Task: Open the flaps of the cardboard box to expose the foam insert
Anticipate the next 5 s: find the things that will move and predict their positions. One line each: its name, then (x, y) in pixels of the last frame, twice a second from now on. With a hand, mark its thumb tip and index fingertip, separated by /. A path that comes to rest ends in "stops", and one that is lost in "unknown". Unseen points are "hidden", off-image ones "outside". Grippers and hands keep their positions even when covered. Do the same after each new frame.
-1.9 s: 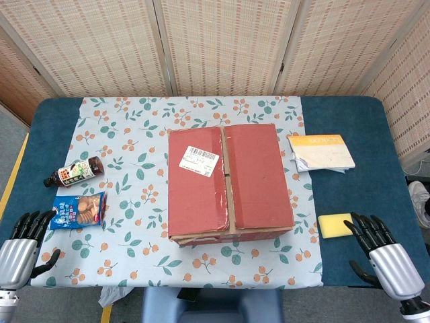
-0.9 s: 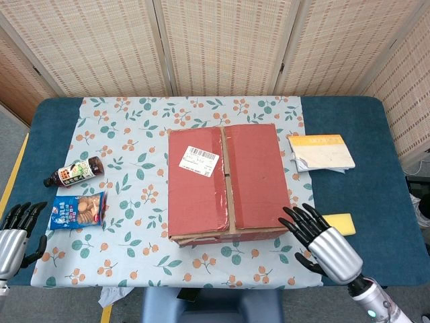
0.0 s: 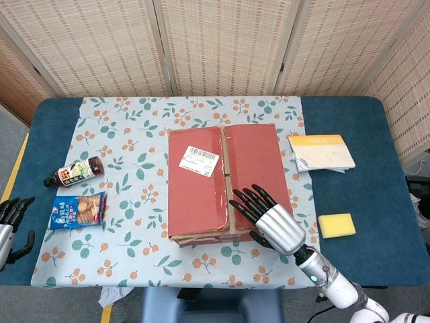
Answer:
left hand: (32, 231)/(35, 198) (30, 231)/(33, 198) (30, 231)/(33, 199) (40, 233)/(44, 200) (89, 232)/(95, 192) (131, 213)/(145, 181) (172, 209)/(189, 176) (199, 226)/(222, 185) (202, 235)/(228, 190) (204, 238)/(231, 194) (205, 236)/(232, 192)
right hand: (251, 233)/(229, 201) (246, 227)/(225, 188) (285, 218)/(280, 179) (360, 241)/(369, 203) (372, 249)/(381, 210) (379, 241)/(389, 200) (389, 235)/(403, 192) (391, 232)/(405, 189) (387, 231)/(399, 189) (390, 232)/(404, 189) (390, 233)/(403, 190)

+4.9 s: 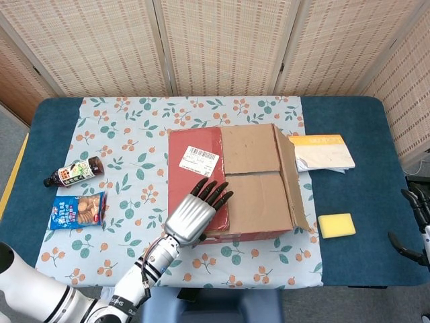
red cardboard box: (233, 183) (233, 183) (233, 183) (232, 182) (224, 181) (220, 181) (224, 183) (222, 183) stops
left hand: (205, 236)/(232, 192) (206, 235)/(232, 192) (212, 231)/(236, 194) (212, 227)/(237, 193) (174, 209)/(190, 173) (133, 196)/(140, 159) (90, 216)/(91, 179) (58, 231)/(53, 194) (38, 234)/(29, 196) (26, 232)/(14, 194) (16, 228)/(3, 191)
right hand: (390, 233)/(402, 190) (392, 233)/(406, 190) (393, 234)/(408, 190) (390, 233)/(404, 190) (387, 232)/(400, 190) (381, 231)/(392, 189) (344, 212)/(347, 170) (296, 187)/(293, 147) (268, 175)/(262, 137) (254, 160)/(247, 120) (247, 128)/(243, 83)

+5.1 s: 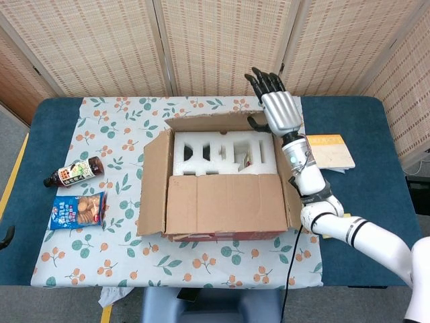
red cardboard box: (222, 178) (222, 164) (222, 182) (222, 182) (222, 182) (221, 185) (221, 185) (221, 185) (221, 186) (221, 190) (221, 194)
left hand: (13, 226)/(0, 190) (9, 221)/(0, 187) (7, 220)/(0, 186) (6, 219)/(0, 186) (5, 220)/(0, 186) (4, 221)/(0, 187) (4, 221)/(0, 187) (9, 221)/(0, 186) (16, 221)/(3, 186) (27, 225)/(17, 189) (33, 229)/(25, 193)
right hand: (249, 118)/(245, 75) (281, 86)/(283, 42) (252, 136)/(245, 94) (249, 160)/(243, 121) (245, 180)/(234, 143) (246, 178)/(235, 141) (246, 185)/(234, 149) (251, 196)/(235, 153) (265, 236)/(245, 185) (298, 274)/(282, 223) (358, 244)/(359, 202)

